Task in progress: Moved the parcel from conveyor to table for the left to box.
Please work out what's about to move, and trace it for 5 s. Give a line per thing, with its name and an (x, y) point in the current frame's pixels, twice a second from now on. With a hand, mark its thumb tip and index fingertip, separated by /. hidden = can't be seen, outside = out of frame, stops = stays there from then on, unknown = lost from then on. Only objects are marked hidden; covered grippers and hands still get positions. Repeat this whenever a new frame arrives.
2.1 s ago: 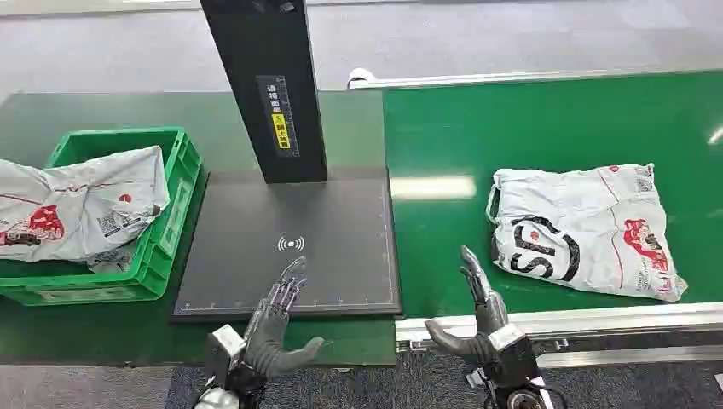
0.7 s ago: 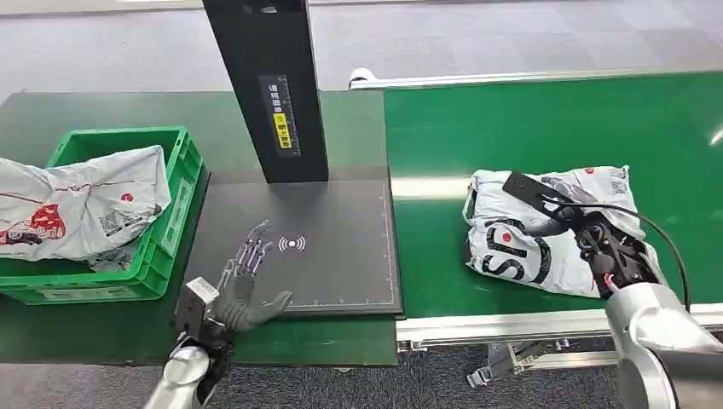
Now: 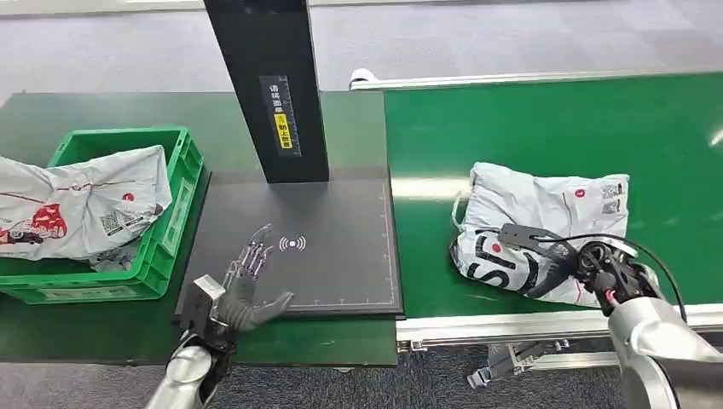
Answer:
white plastic parcel with black logo: (544, 234) (531, 236) (515, 243) (499, 243) (485, 229) (478, 188) (503, 122) (447, 139) (371, 198) (330, 249) (313, 255)
left robot hand: (291, 295)/(271, 225) (295, 294)/(273, 227) (295, 298)/(273, 231) (290, 305)/(264, 241) (276, 313)/(248, 247) (270, 314)/(241, 247) (255, 297)/(216, 235) (245, 278)/(202, 218) (242, 269)/(197, 210) (236, 262)/(186, 209) (224, 255)/(164, 209)
right robot hand: (529, 295)/(525, 253) (520, 298)/(508, 255) (510, 283)/(500, 252) (496, 273)/(488, 245) (482, 247)/(477, 218) (486, 196)/(493, 170) (522, 162)/(543, 144) (459, 194)/(473, 172) (378, 237)/(381, 211) (338, 267)/(335, 244) (319, 269)/(313, 246)

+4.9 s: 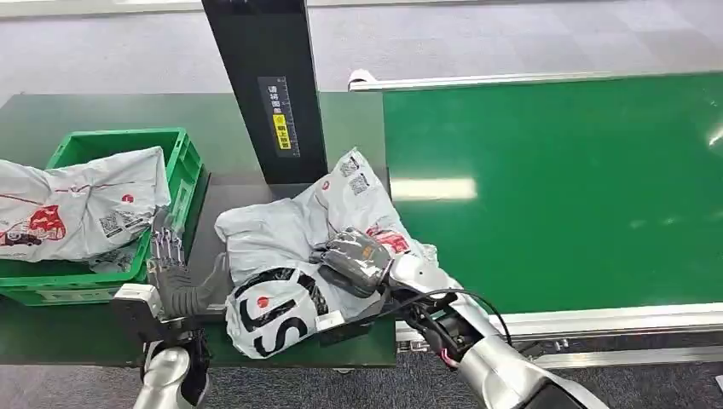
white plastic parcel with black logo: (316, 254) (299, 256) (310, 260) (310, 260) (311, 259) (313, 257) (322, 255) (320, 254) (318, 253) (311, 246) (269, 226)
left robot hand: (224, 255)/(164, 209) (226, 255)/(165, 209) (249, 269)/(202, 212) (252, 273)/(205, 215) (267, 283)/(225, 220) (321, 315)/(301, 238) (344, 331)/(338, 262) (328, 317)/(321, 266) (312, 302)/(304, 270) (285, 291)/(272, 266) (238, 281)/(218, 255)
right robot hand: (322, 270)/(316, 247) (305, 266)/(299, 241) (328, 214)/(358, 116) (389, 200)/(423, 118) (435, 200)/(474, 135) (421, 246)/(464, 201) (412, 257)/(454, 206) (417, 262)/(461, 210) (422, 267)/(467, 213) (425, 268)/(471, 213) (425, 263)/(469, 208)

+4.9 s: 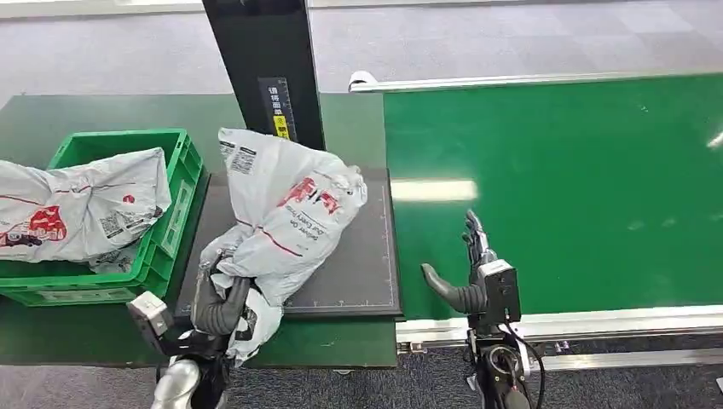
white plastic parcel with black logo: (279, 228) (229, 219) (209, 208) (173, 135) (137, 62) (103, 66) (75, 141) (69, 158) stops
left robot hand: (245, 279)/(226, 253) (208, 287)/(189, 261) (208, 286)/(192, 255) (188, 200)/(173, 171) (169, 113)/(153, 87) (150, 93)/(132, 74) (134, 155)/(112, 141) (147, 155)/(119, 114) (173, 146)/(137, 89) (212, 158)/(168, 95) (260, 203)/(216, 130)
right robot hand: (425, 266)/(470, 210) (424, 254)/(467, 198) (432, 260)/(471, 203) (440, 270)/(482, 216) (448, 280)/(494, 228) (453, 284)/(499, 233) (439, 281)/(479, 228) (435, 285)/(474, 233) (436, 290)/(477, 238) (445, 290)/(490, 237) (459, 284)/(509, 223)

